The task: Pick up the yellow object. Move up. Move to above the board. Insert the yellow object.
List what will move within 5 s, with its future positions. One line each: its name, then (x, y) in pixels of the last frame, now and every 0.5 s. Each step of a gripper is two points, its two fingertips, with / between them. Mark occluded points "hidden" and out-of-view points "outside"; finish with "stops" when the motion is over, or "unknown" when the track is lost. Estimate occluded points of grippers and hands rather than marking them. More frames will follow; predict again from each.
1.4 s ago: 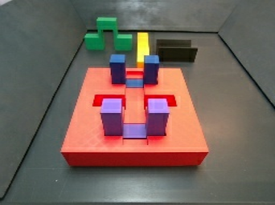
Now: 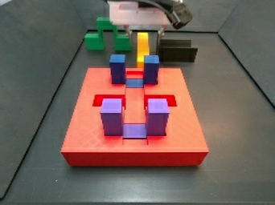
yellow block: (143, 50) (143, 50) (142, 50) (140, 50) (140, 50) (142, 49) (143, 28) (144, 16) hidden hidden hidden
gripper: (157, 44)/(132, 44) (153, 50)/(129, 51) (153, 53)/(129, 53) (146, 52)/(135, 52) (146, 53)/(135, 53) (148, 51)/(137, 51) (148, 40)/(137, 40) (150, 2)/(137, 2) outside outside outside

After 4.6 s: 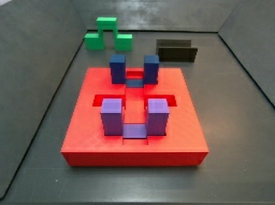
yellow block: hidden hidden hidden (124, 11) (128, 40) (132, 68) (133, 79) (135, 83) (136, 86) (137, 91) (138, 97)
gripper: outside outside outside outside (141, 42)/(118, 41) (145, 67)/(123, 66) (144, 75)/(123, 74) (147, 78)/(126, 77) (145, 80)/(125, 79) (144, 84)/(125, 85) (145, 90)/(126, 91)

